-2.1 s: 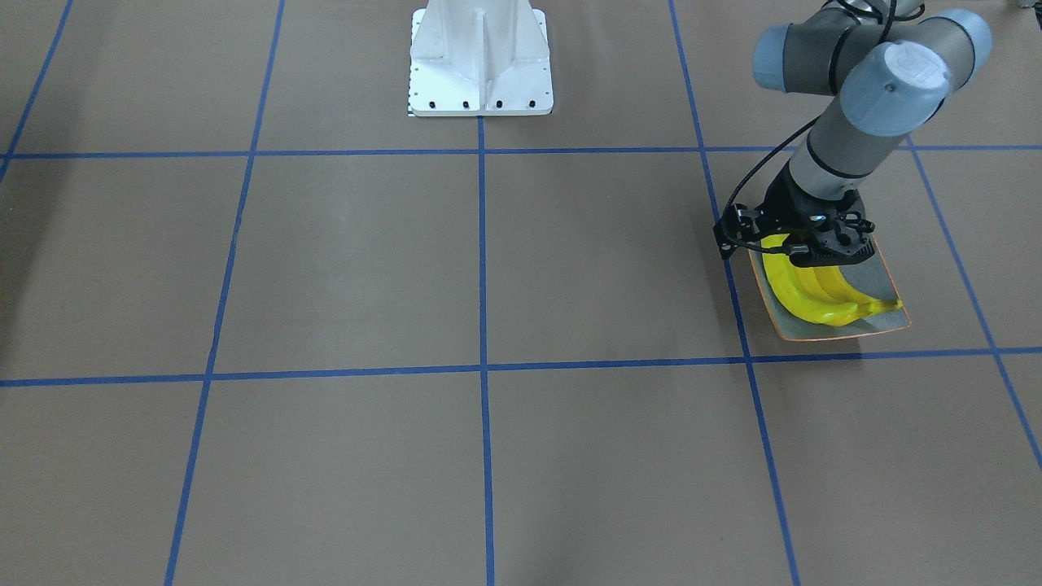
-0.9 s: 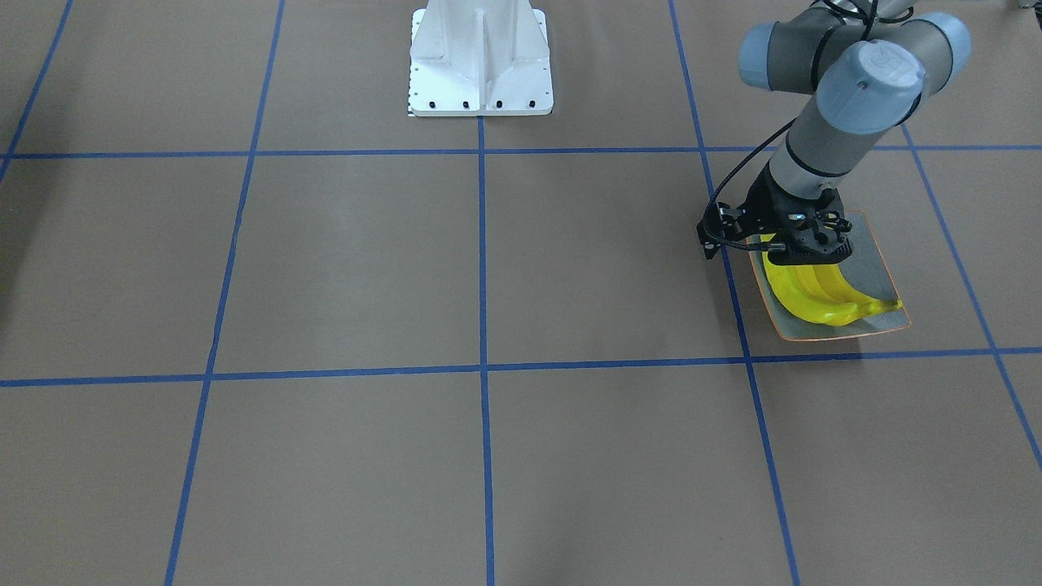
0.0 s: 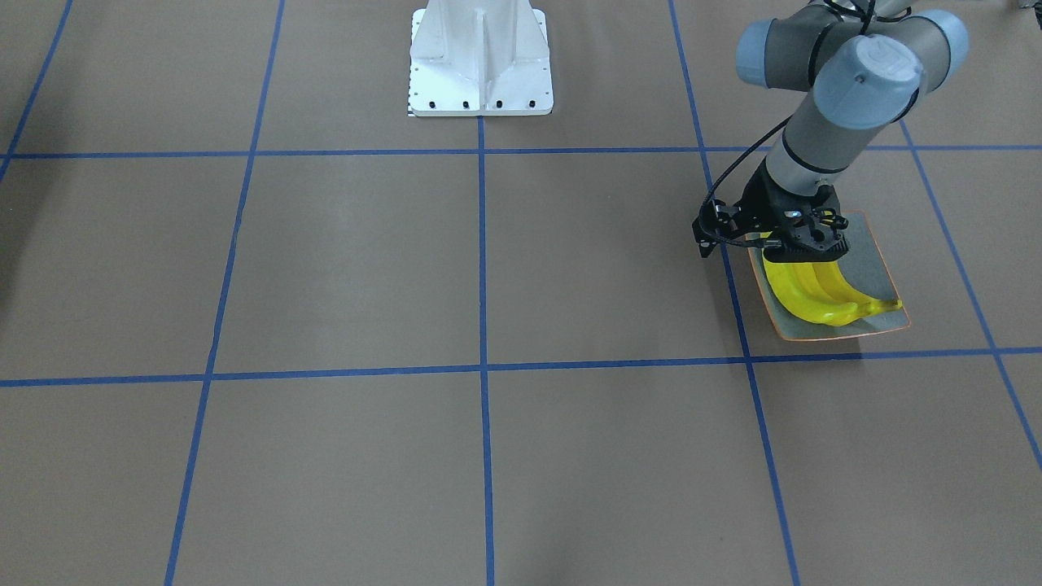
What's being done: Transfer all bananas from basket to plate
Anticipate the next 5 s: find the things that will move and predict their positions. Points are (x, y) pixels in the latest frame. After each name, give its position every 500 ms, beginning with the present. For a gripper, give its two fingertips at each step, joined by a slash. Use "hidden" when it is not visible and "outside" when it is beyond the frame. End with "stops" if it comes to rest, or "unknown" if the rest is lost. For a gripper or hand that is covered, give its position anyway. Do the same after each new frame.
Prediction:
robot's left gripper: (763, 252)/(705, 252) (762, 251)/(704, 251) (759, 249)/(701, 249) (751, 244)/(693, 245) (747, 242)/(689, 243) (746, 243)/(689, 243) (746, 243)/(688, 244) stops

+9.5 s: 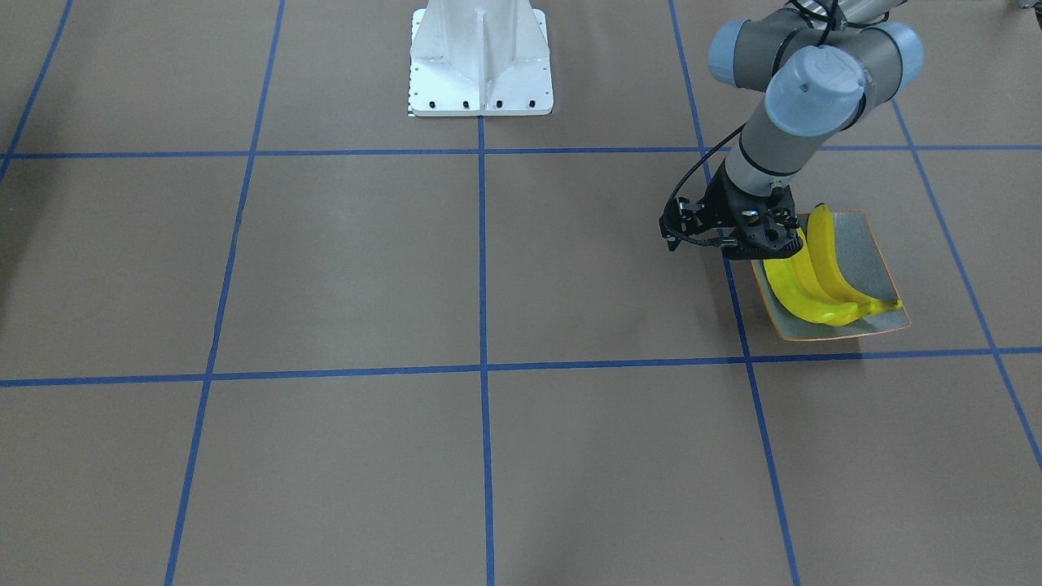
yellow banana: hidden hidden hidden hidden hidden (291, 234) (331, 204) (370, 173) (387, 160) stops
robot's left gripper: (729, 244)/(672, 245) (727, 244)/(670, 245) (726, 244)/(670, 245) (719, 245)/(662, 245) (639, 236)/(582, 229) (538, 197)/(487, 178) (492, 160)/(443, 135) (459, 148)/(409, 123) (434, 145)/(383, 123) (423, 143)/(372, 122) (413, 146)/(365, 126)
robot's right gripper: outside outside outside outside (148, 339)/(122, 343) (298, 281)/(276, 285) (359, 228)/(337, 235) (384, 203)/(363, 213) (390, 195)/(368, 206) (394, 187)/(372, 198) (395, 185)/(374, 197)

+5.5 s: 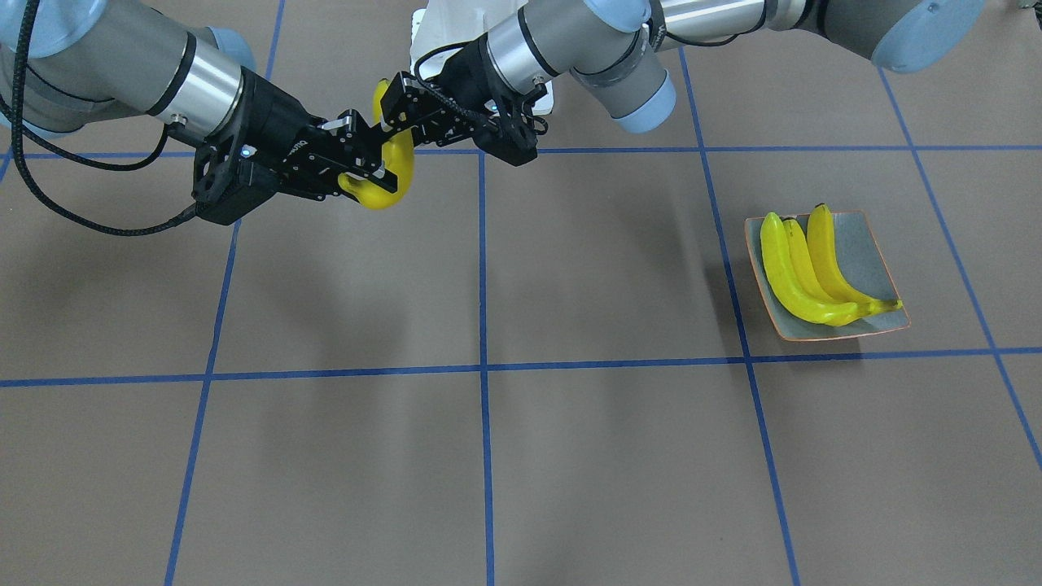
yellow banana: (392, 156) (405, 165) (444, 183) (548, 223) (639, 246) (722, 256) (785, 264) (806, 264) (827, 265) stops
robot's left gripper: (396, 148)/(376, 139) (399, 150)/(378, 141) (433, 174)/(413, 167) (532, 215)/(513, 208) (664, 250)/(645, 238) (754, 265)/(735, 250) (813, 271)/(792, 256) (883, 271)/(858, 258) (887, 266)/(863, 254) (860, 265)/(838, 252) (859, 267)/(836, 254)
robot's right gripper: (395, 187)/(373, 200) (401, 177)/(350, 205) (355, 180)/(303, 207) (259, 189)/(212, 213) (193, 239)/(146, 258) (171, 275)/(122, 288) (117, 322)/(51, 334) (69, 325)/outside stops

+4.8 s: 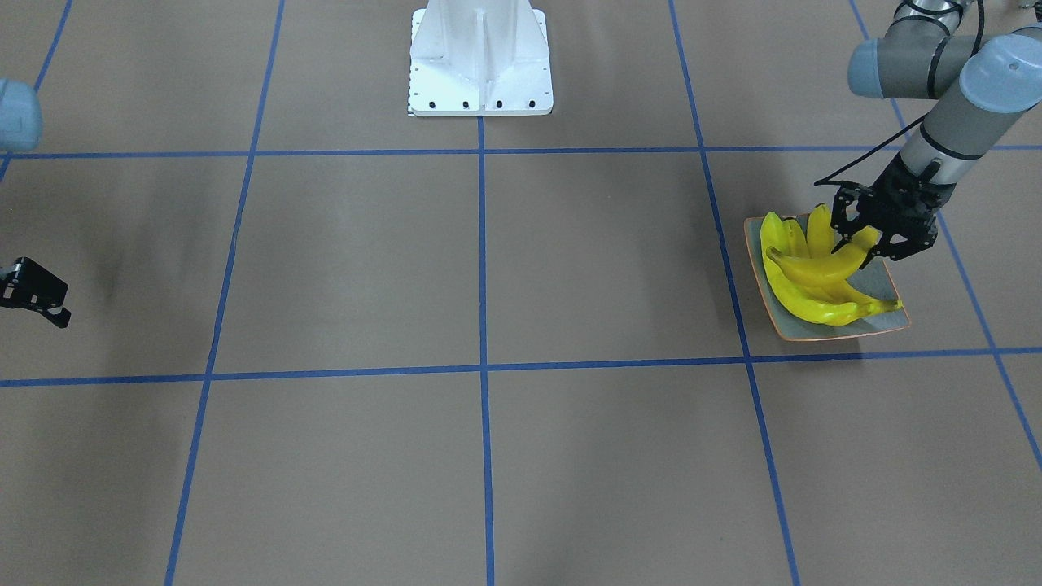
robot's left gripper: (858, 266)/(836, 253) (860, 269)/(837, 256) (875, 273)/(822, 242) (908, 283)/(847, 253) (983, 265)/(905, 242) outside outside outside outside outside outside
robot's right gripper: (63, 322)/outside (62, 326)/outside (62, 326)/outside (6, 325)/outside outside outside outside outside outside outside outside

